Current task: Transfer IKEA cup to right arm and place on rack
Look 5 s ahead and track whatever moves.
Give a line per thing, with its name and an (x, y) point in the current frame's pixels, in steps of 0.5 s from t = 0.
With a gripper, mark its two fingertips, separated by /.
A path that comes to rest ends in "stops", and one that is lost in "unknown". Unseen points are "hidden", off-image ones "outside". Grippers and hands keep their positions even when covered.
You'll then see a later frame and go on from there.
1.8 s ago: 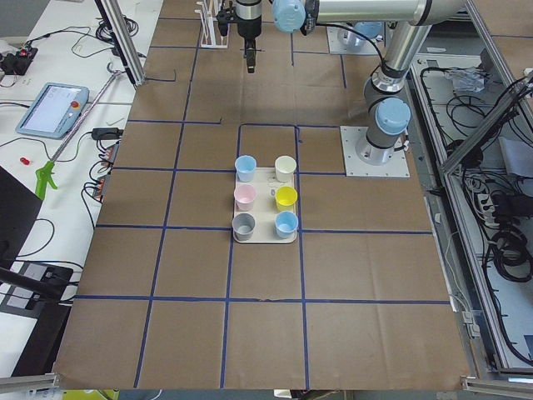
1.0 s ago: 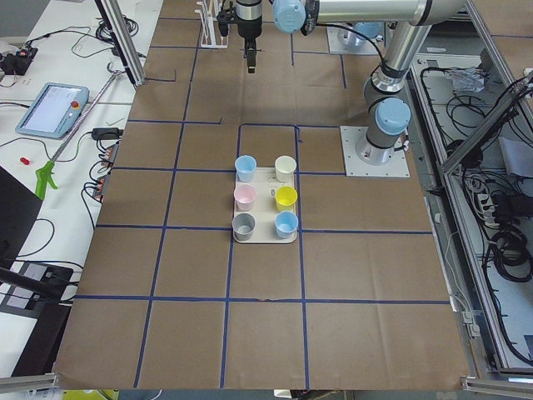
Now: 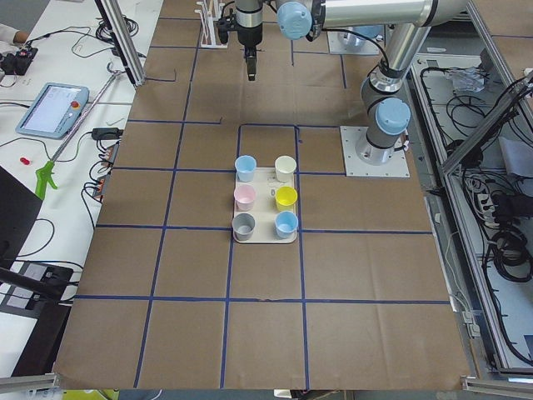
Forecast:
light blue cup: (246, 168) (246, 168) (246, 168) (246, 168) (246, 168) (246, 168) (245, 169) (245, 170) (245, 171) (229, 139) (212, 105)
robot's left gripper: (252, 78)/(251, 61) (255, 100)/(255, 81) (253, 121)/(255, 102) (245, 138)/(247, 119) (248, 152)/(249, 133) (251, 165)/(251, 146) (253, 168)/(253, 149) (251, 166)/(252, 156) (247, 161)/(247, 161) (236, 151)/(236, 151) (218, 112)/(218, 112)
robot's right gripper: (264, 2)/outside (265, 3)/outside (265, 3)/outside (265, 3)/outside (265, 3)/outside (265, 4)/outside (265, 4)/outside (265, 4)/outside (265, 4)/outside (262, 4)/outside (248, 8)/(247, 1)

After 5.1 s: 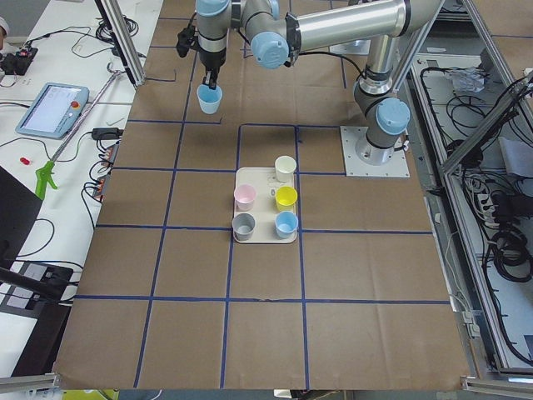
light blue cup: (209, 99) (207, 71) (206, 43) (211, 30) (222, 26) (233, 21) (235, 20) stops
robot's left gripper: (216, 103)/(216, 102) (210, 48)/(210, 47) (211, 23)/(211, 22) (219, 22)/(219, 22) (236, 17)/(237, 17) (243, 16)/(244, 16) (247, 13)/(247, 13) stops
robot's right gripper: (246, 9)/(245, 2) (239, 11)/(241, 11) (239, 1)/(245, 12) outside/(255, 14) outside/(259, 15) outside/(259, 15) outside/(256, 13) outside/(250, 20) (229, 2)/(240, 22) (225, 4)/(235, 25) (226, 7)/(236, 27)

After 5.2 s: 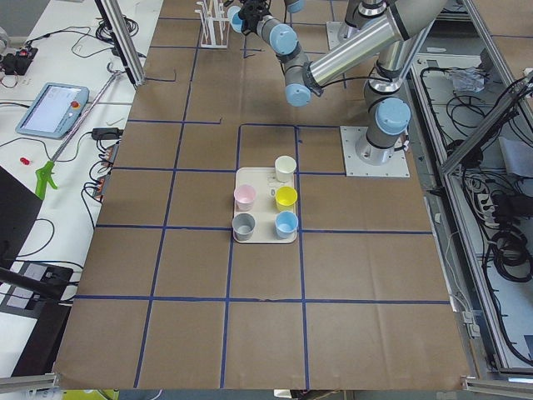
light blue cup: (237, 18) (237, 18) (234, 15) (227, 9) (220, 2) hidden hidden hidden (196, 1) (196, 4) (195, 7)
robot's left gripper: (246, 13)/(247, 12) (246, 13)/(247, 12) (243, 15)/(248, 9) (238, 24)/(252, 4) (229, 34)/(241, 11) (214, 55)/(220, 30) (210, 66)/(208, 43) (229, 70)/(227, 51) (239, 69)/(242, 52) (251, 87)/(255, 70) (276, 124)/(278, 104)
robot's right gripper: (226, 7)/(236, 27) (226, 12)/(234, 26) (226, 13)/(234, 26) (225, 12)/(233, 25) outside/(219, 11) outside outside outside outside (185, 0)/outside (186, 3)/outside

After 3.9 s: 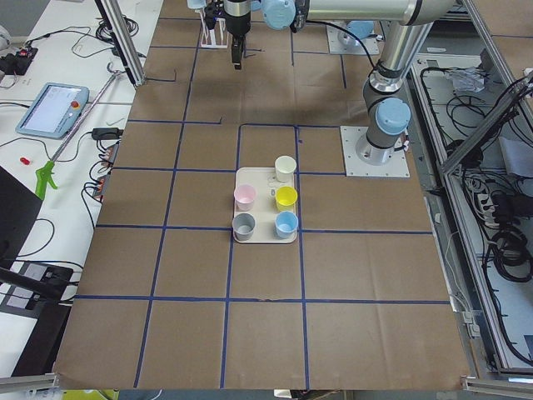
light blue cup: (197, 1) (196, 3) (195, 6) (196, 12) (197, 18) stops
cream cup: (285, 168) (285, 168) (285, 168) (285, 168) (285, 168) (285, 169) (285, 169) (281, 168) (272, 166) (235, 123) (200, 78)
robot's left gripper: (237, 69)/(239, 52) (247, 79)/(251, 62) (271, 116)/(273, 97) (285, 141)/(286, 121) (289, 159)/(289, 140) (288, 168)/(288, 150) (288, 169)/(287, 154) (284, 163)/(284, 162) (266, 151)/(266, 150) (229, 121)/(230, 120) (204, 63)/(205, 62)
robot's right gripper: outside outside (186, 2)/outside (188, 3)/outside (188, 1)/outside outside outside outside outside outside outside

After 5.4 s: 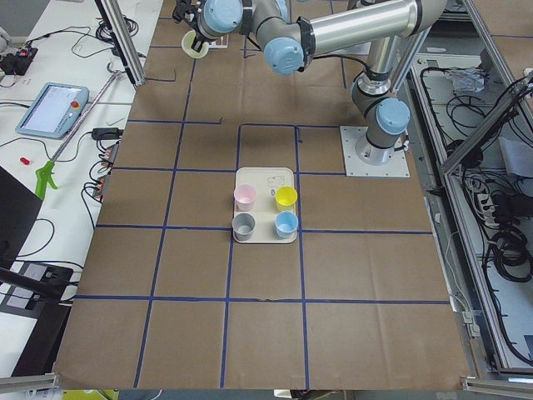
cream cup: (195, 44) (205, 35) (215, 27) (223, 21) stops
robot's left gripper: (200, 27)/(200, 26) (212, 16)/(213, 15) (227, 17)/(227, 16) (235, 18)/(236, 17) (237, 17)/(237, 16) (237, 17)/(237, 16) (237, 17)/(237, 16) (237, 17)/(237, 16) (237, 17)/(237, 16) (237, 17)/(237, 16) (233, 21)/(241, 11)
robot's right gripper: outside outside/(240, 1) outside/(240, 8) outside/(241, 12) outside/(242, 19) (225, 2)/(238, 23) (220, 5)/(232, 25) (218, 9)/(231, 29) (218, 11)/(231, 31) (219, 16)/(229, 31) (219, 17)/(229, 31)

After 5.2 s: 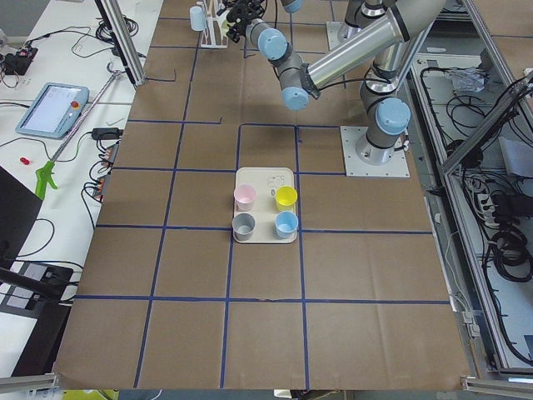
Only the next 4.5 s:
cream cup: (227, 22) (219, 14) (212, 6) hidden hidden hidden hidden hidden hidden (202, 3)
robot's left gripper: (231, 23)/(244, 8) (225, 32)/(240, 11) (212, 50)/(223, 26) (202, 63)/(204, 38) (217, 64)/(215, 43) (243, 57)/(241, 38) (253, 65)/(252, 48) (247, 72)/(246, 55) stops
robot's right gripper: (219, 16)/(229, 31) (217, 15)/(227, 29) outside/(212, 12) outside outside outside outside outside outside outside

